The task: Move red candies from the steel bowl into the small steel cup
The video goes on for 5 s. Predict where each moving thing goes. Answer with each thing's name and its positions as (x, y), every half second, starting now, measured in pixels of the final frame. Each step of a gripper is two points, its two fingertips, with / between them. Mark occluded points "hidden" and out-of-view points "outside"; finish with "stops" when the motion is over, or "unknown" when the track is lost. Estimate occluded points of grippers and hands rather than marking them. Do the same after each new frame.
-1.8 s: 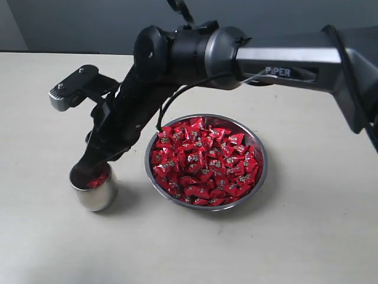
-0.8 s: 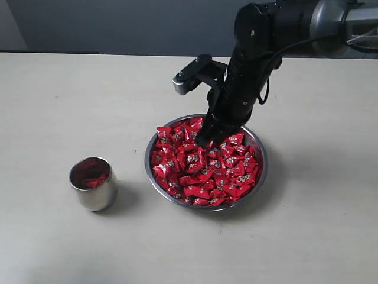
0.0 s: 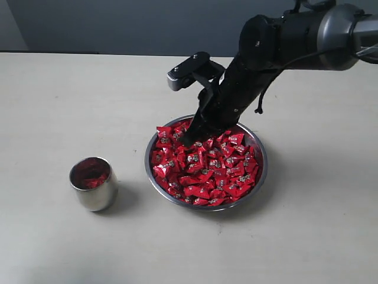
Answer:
robot's right gripper: (198, 138)/(198, 138) (165, 157)/(165, 157) (158, 172)/(168, 156) (155, 175)/(165, 158) (156, 175)/(166, 157) (157, 176)/(168, 155) (159, 181)/(171, 160) (161, 183)/(173, 162) (162, 182)/(173, 162) (159, 170)/(171, 151) (162, 175)/(174, 157)

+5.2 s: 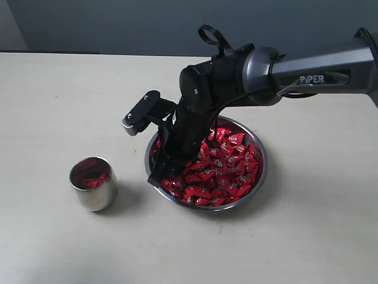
robot's right gripper: (162, 177)/(175, 158) (163, 172)/(177, 154) (160, 182)/(176, 164) (168, 176)/(174, 169) (170, 175)/(176, 169) (176, 151)/(181, 144) (176, 148)/(182, 141) (149, 121)/(156, 115) (98, 129)/(106, 123) (67, 159)/(75, 152) (77, 165)/(84, 157)

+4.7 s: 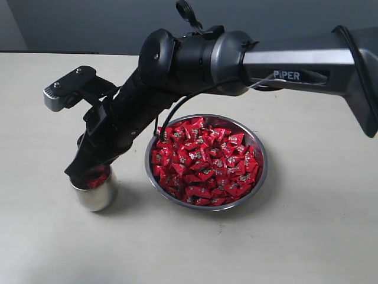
robot's right gripper: (76, 168)/(83, 161) (72, 169)/(87, 154) (75, 167)/(87, 154) (151, 86)/(151, 86) (200, 109)/(200, 109) (203, 104)/(203, 104) (203, 126)/(203, 126) (188, 116)/(203, 110) (183, 126)/(198, 120) (184, 130)/(198, 125) (183, 127)/(200, 121)

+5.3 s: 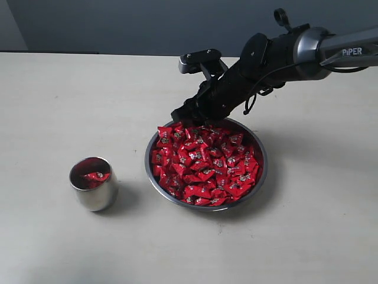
robot's right gripper: (183, 125)/(200, 119) (181, 129)/(198, 125) (182, 135)/(197, 130) (188, 137)/(194, 134) (191, 136)/(192, 135) (190, 120)/(190, 120) (190, 120)/(191, 120) (190, 122)/(190, 122) (191, 127)/(192, 127) stops

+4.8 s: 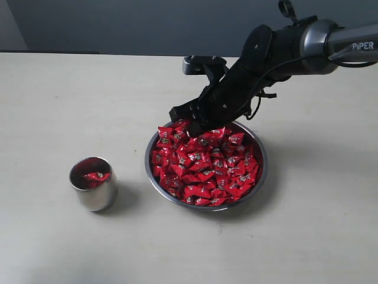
red wrapped candy: (193, 135) (190, 128) (169, 126) (138, 129) (107, 132) (88, 154) (85, 165) (88, 169) (89, 173) (86, 180) (86, 180)
robot's right gripper: (191, 134)/(192, 133) (187, 121)/(187, 120) (169, 120)/(169, 120) (126, 125)/(127, 125) (81, 119)/(82, 118) (73, 145)/(73, 145) (70, 153)/(70, 152) (76, 163)/(77, 162) (76, 162)/(77, 161) (69, 167)/(84, 156) (70, 165)/(84, 154)

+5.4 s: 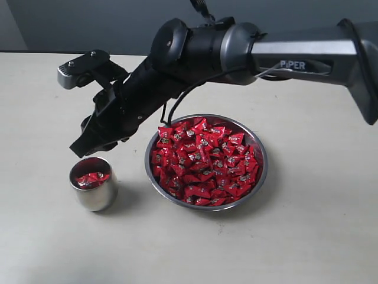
red wrapped candy: (200, 126) (200, 126) (200, 126) (200, 126) (201, 127) (201, 128) (202, 135) (201, 135) (201, 133) (207, 121) (213, 110)
robot's right gripper: (76, 154)/(91, 142) (144, 117)/(147, 114) (189, 124)/(193, 122) (227, 129)/(230, 127) (225, 121)/(229, 120) (211, 126)/(223, 122) (208, 137)/(219, 134) (204, 137)/(215, 134) (210, 135)/(210, 135) (210, 121)/(210, 121) (216, 103)/(217, 103)

